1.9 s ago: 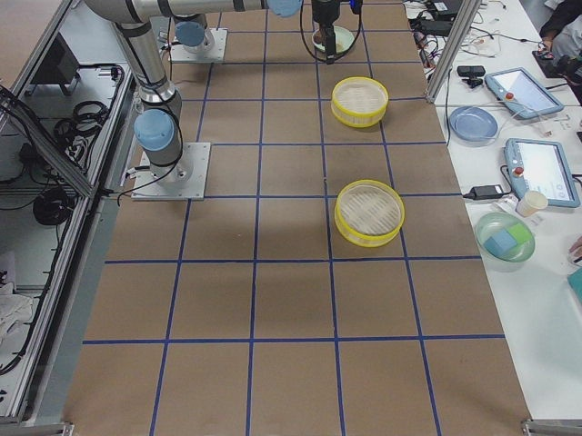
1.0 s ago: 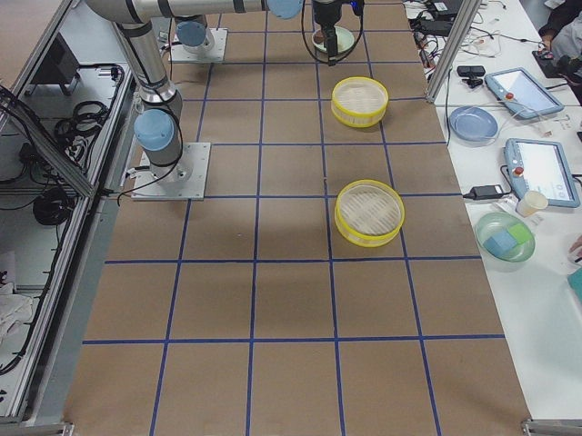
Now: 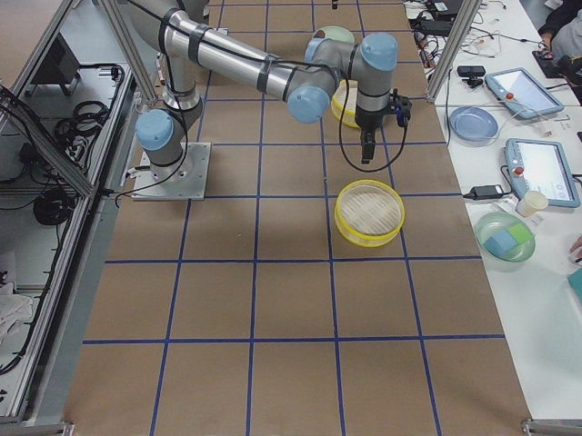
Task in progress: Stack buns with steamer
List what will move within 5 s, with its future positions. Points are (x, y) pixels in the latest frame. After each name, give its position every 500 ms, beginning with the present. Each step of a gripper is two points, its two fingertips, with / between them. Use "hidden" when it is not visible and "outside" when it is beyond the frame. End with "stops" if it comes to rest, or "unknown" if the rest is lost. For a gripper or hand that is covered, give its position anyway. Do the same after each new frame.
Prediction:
yellow steamer tier: (369, 213) (369, 213) (369, 213) (369, 213) (367, 213) (365, 213) (364, 203) (365, 182) (366, 160) (367, 148) (368, 141)
white bun: hidden (337, 42) (337, 42) (337, 42) (348, 43) (359, 45) (365, 51) (362, 62) (360, 73) hidden hidden
robot's left gripper: (334, 1)/(334, 11) (337, 26)/(338, 34) (338, 37)/(338, 44) (339, 44)/(339, 47) (353, 29)/(353, 30) (366, 35)/(367, 35) (367, 57)/(368, 57) (365, 76)/(366, 76) (361, 77)/(367, 79) (359, 76)/(367, 78) (362, 69)/(370, 70)
robot's right gripper: (364, 140)/(365, 162) (375, 191)/(381, 216) (377, 218)/(386, 242) (374, 227)/(382, 251) (372, 237)/(376, 248) (374, 240)/(375, 243) (378, 230)/(379, 232) (380, 208)/(381, 210) (379, 180)/(380, 182) (379, 168)/(379, 170) (379, 163)/(380, 165)

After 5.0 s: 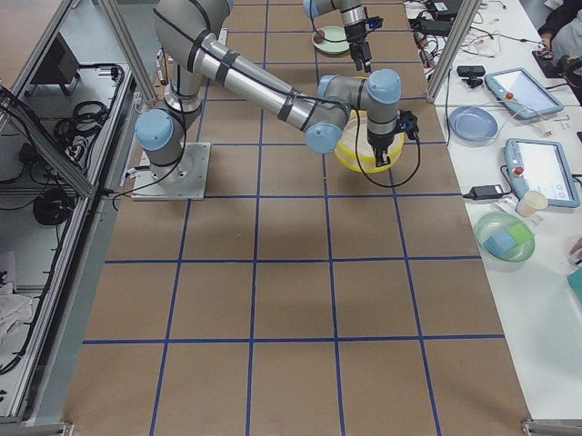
yellow steamer tier: (368, 141) (368, 115) (368, 89) (367, 79) (363, 83) stops
brown bun: (319, 36) hidden hidden hidden hidden (319, 36) (321, 35) (331, 29) (338, 22) (345, 16) hidden
robot's left gripper: (362, 68)/(370, 69) (361, 30)/(367, 34) (342, 12)/(346, 20) (330, 25)/(328, 33) (329, 32)/(324, 39) (329, 36)/(324, 42) (327, 38)/(325, 40) (336, 33)/(336, 34) (349, 23)/(349, 24) (352, 18)/(352, 19) (356, 13)/(356, 14)
robot's right gripper: (379, 162)/(380, 165) (378, 138)/(378, 140) (370, 105)/(370, 107) (367, 98)/(367, 100) (363, 106)/(362, 108) (360, 106)/(360, 108) (362, 106)/(362, 108) (362, 107)/(362, 109) (361, 109)/(361, 111) (362, 106)/(361, 111) (367, 86)/(366, 103)

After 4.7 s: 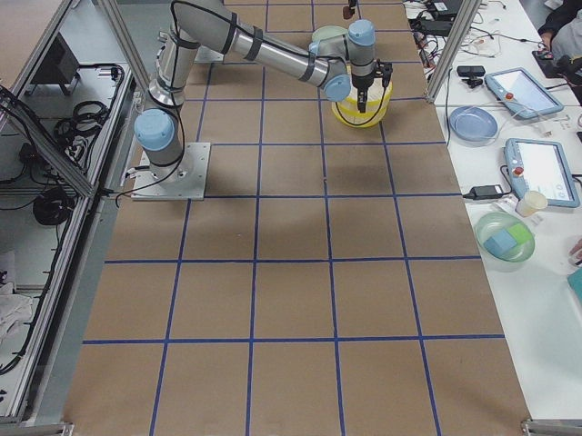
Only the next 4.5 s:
brown bun: (348, 13) hidden hidden hidden (364, 65) (361, 77) (359, 84) stops
robot's left gripper: (353, 15)/(353, 16) (360, 16)/(361, 16) (372, 27)/(373, 27) (371, 49)/(372, 49) (371, 64)/(372, 64) (367, 67)/(376, 65) (365, 47)/(375, 47) (353, 21)/(358, 27) outside/(342, 0) outside
robot's right gripper: (364, 101)/(363, 111) (358, 71)/(357, 90) (320, 45)/(318, 63) (313, 46)/(313, 63) (314, 47)/(315, 64) (314, 49)/(320, 65) (314, 48)/(319, 64) (313, 46)/(318, 63) (311, 46)/(316, 63) (309, 44)/(313, 61)

